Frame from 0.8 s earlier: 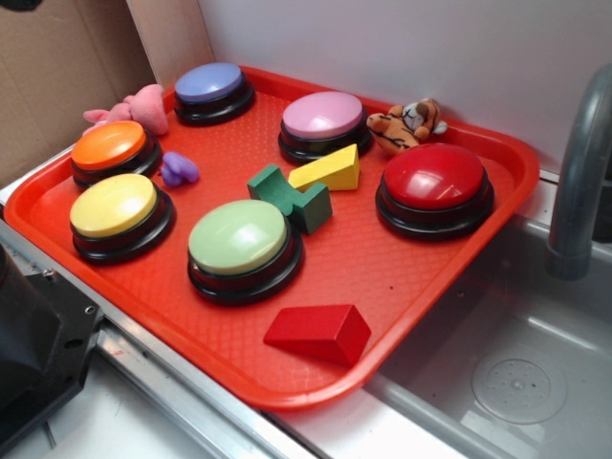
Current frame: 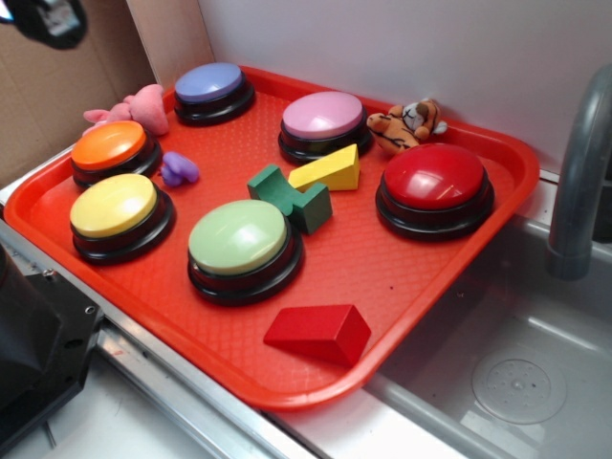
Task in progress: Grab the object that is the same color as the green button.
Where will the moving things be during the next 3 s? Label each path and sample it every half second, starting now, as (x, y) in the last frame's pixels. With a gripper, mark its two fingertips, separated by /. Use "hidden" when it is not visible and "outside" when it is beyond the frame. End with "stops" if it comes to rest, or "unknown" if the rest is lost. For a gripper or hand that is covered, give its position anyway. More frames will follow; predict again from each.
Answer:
green arch block: (290, 199) (290, 199) (290, 199) (292, 200) (296, 201) (290, 199) (275, 187)
robot's right gripper: (29, 27)/(75, 43) (138, 86)/(182, 93) (203, 143)/(247, 150) (245, 179)/(288, 190) (258, 188)/(297, 198) (270, 191)/(290, 196) (253, 176)/(273, 181)

